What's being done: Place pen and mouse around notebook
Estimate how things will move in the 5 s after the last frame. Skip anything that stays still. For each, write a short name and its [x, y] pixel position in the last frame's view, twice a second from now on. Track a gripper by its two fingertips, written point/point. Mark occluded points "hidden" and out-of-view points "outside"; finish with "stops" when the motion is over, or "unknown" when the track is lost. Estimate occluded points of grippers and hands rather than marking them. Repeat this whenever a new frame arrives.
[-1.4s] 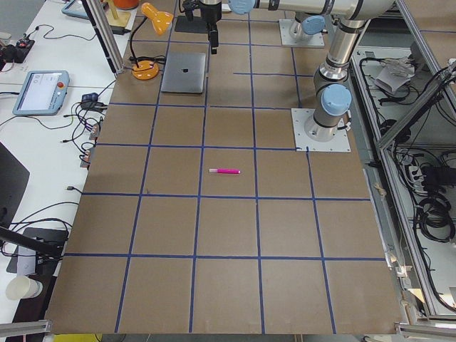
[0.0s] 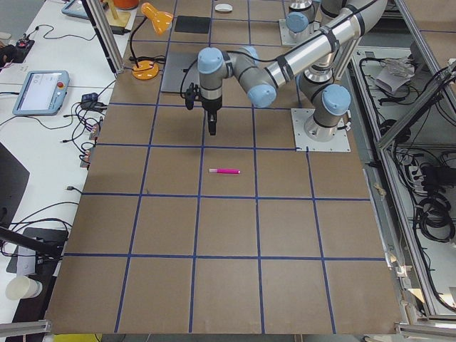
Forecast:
pink pen: [224, 171] [224, 171] [224, 171] [224, 171] [222, 160] [217, 135] [218, 113] [221, 93] [224, 73] stops
white computer mouse: [224, 8] [224, 8] [222, 7] [220, 5] [213, 7] [198, 12] [195, 16] [195, 19] stops
left gripper: outside [226, 8]/[226, 3] [224, 8]/[224, 3] [222, 8]/[222, 4] [215, 11]/[214, 7] [200, 17]/[199, 12] [195, 14]/[194, 10] [192, 9]/[191, 5] [190, 5]/[189, 1] outside outside
right gripper: [212, 135]/[212, 128] [223, 170]/[224, 163] [224, 174]/[224, 168] [223, 174]/[224, 170] [222, 164]/[221, 160] [218, 138]/[217, 135] [220, 116]/[218, 114] [223, 95]/[221, 93] [227, 74]/[223, 73] [227, 71]/[222, 69] [228, 68]/[222, 65]

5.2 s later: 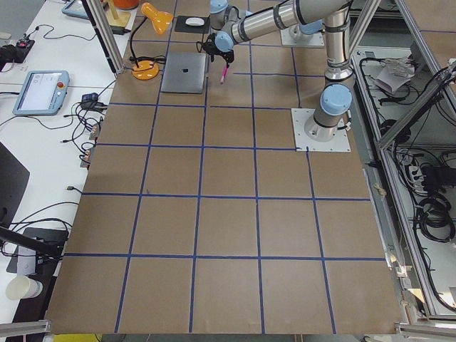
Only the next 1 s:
right gripper: [229, 67]/[222, 63] [222, 61]/[219, 56] [217, 58]/[218, 52]

